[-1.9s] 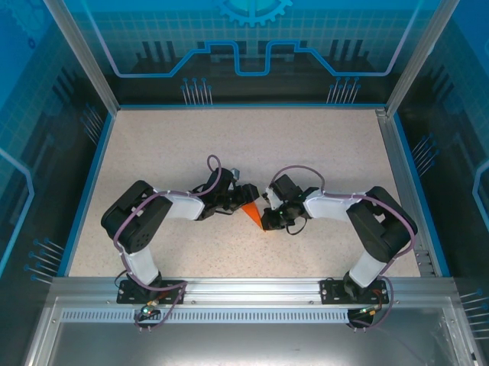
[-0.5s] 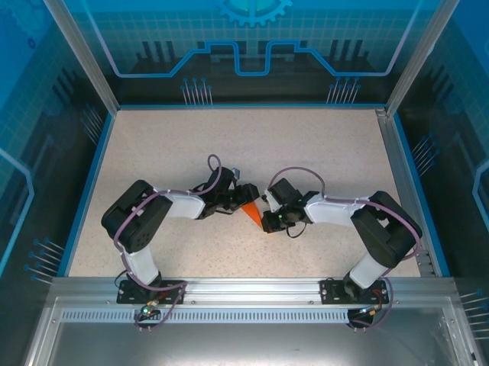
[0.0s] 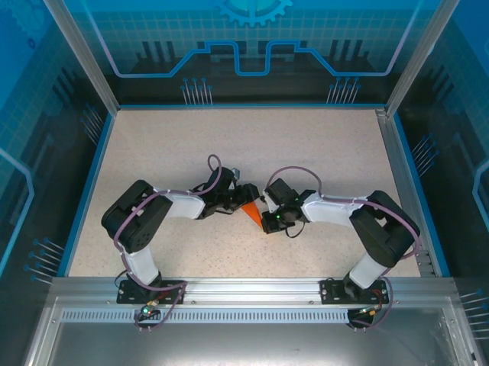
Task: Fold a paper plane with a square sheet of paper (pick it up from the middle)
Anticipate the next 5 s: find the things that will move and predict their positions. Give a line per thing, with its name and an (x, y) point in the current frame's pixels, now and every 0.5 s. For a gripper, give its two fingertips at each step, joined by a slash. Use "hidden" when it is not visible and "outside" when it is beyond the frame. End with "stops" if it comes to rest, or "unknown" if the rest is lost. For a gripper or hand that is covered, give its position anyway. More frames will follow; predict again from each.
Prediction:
robot's left gripper: (246, 200)/(257, 195) (246, 200)/(257, 195) (246, 200)/(257, 195) (246, 200)/(257, 195) (246, 200)/(257, 195) (246, 200)/(257, 195) (246, 200)/(257, 195) (246, 200)/(257, 195) (246, 200)/(258, 194) (250, 203)/(257, 200) (249, 209)/(256, 206)
robot's right gripper: (266, 228)/(266, 228) (267, 229)/(267, 229) (269, 230)/(269, 230) (261, 222)/(261, 222) (259, 225)/(259, 225) (262, 229)/(263, 229) (269, 233)/(269, 233) (256, 217)/(257, 218) stops

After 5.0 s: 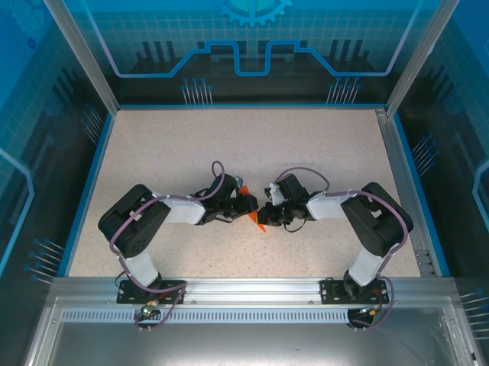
robot's left gripper: (249, 209)/(257, 206) (249, 209)/(257, 206) (249, 208)/(258, 205) (249, 207)/(258, 204) (241, 198)/(250, 193) (234, 192)/(243, 187) (222, 184)/(232, 179) (246, 190)/(254, 188) (245, 200)/(254, 197) stops

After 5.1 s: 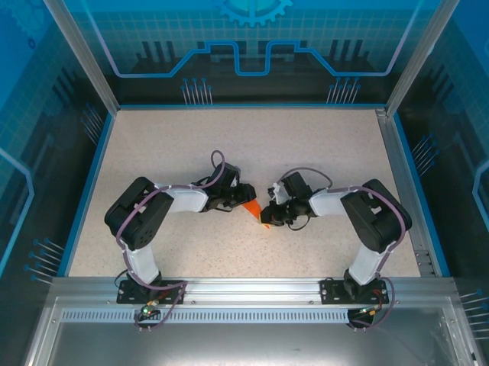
robot's left gripper: (245, 199)/(253, 196) (245, 199)/(253, 196) (245, 199)/(254, 195) (242, 200)/(254, 196) (226, 200)/(240, 194) (215, 208)/(230, 201) (225, 206)/(244, 199) (237, 204)/(260, 199) (230, 208)/(254, 202) (233, 207)/(256, 200) (236, 211)/(255, 205)
robot's right gripper: (260, 222)/(261, 222) (269, 229)/(271, 230) (258, 216)/(261, 217) (259, 217)/(261, 218) (259, 217)/(261, 217) (260, 223)/(263, 224) (281, 201)/(287, 204) (284, 208)/(292, 212) (281, 205)/(290, 209) (282, 206)/(292, 210) (281, 209)/(291, 213)

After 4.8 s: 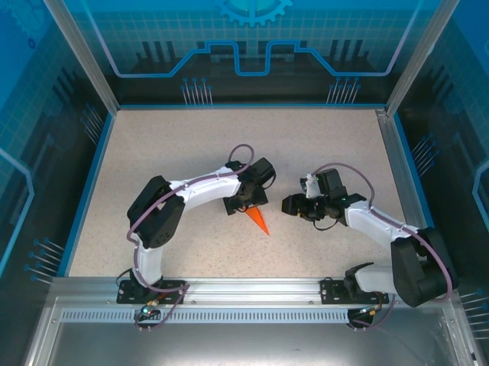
orange paper plane: (249, 207) (249, 208) (248, 209) (247, 210) (247, 210) (247, 210) (247, 210) (247, 210) (249, 209) (254, 204) (259, 199)
robot's left gripper: (235, 209)/(257, 203) (234, 213)/(249, 208) (232, 214)/(240, 212) (231, 216)/(235, 214) (231, 215)/(236, 214) (230, 217)/(235, 215) (230, 217)/(235, 215) (230, 216)/(234, 215) (229, 217)/(234, 215) (214, 216)/(222, 213) (194, 215)/(205, 210)
robot's right gripper: (281, 208)/(291, 212) (277, 212)/(287, 215) (263, 214)/(273, 216) (251, 209)/(260, 210) (248, 214)/(257, 213) (247, 210)/(256, 208) (247, 218)/(256, 216) (250, 222)/(258, 218) (253, 220)/(256, 218) (263, 210)/(263, 210) (265, 201)/(265, 201)

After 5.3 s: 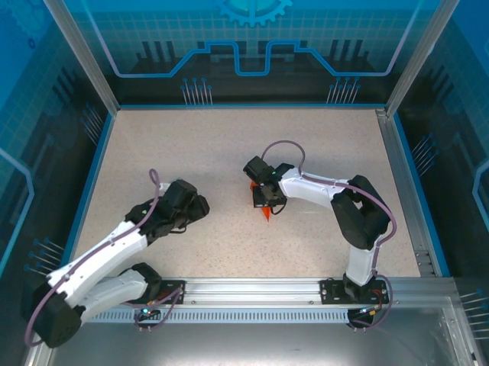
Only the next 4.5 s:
orange paper plane: (262, 196) (265, 195) (266, 195) (264, 194) (264, 194) (262, 189) (267, 187) stops
robot's left gripper: (189, 212)/(203, 205) (185, 212)/(203, 204) (184, 200)/(201, 192) (178, 197)/(196, 188) (179, 209)/(197, 200) (174, 207)/(195, 197) (142, 200)/(167, 185) (146, 197)/(170, 183) (135, 197)/(160, 183) (142, 187)/(168, 179)
robot's right gripper: (266, 202)/(266, 202) (272, 203)/(273, 203) (268, 201)/(269, 201) (267, 202)/(270, 201) (266, 201)/(269, 201) (264, 201)/(269, 200) (289, 170)/(300, 171) (277, 189)/(288, 187) (309, 168)/(327, 170) (332, 176)/(354, 178)

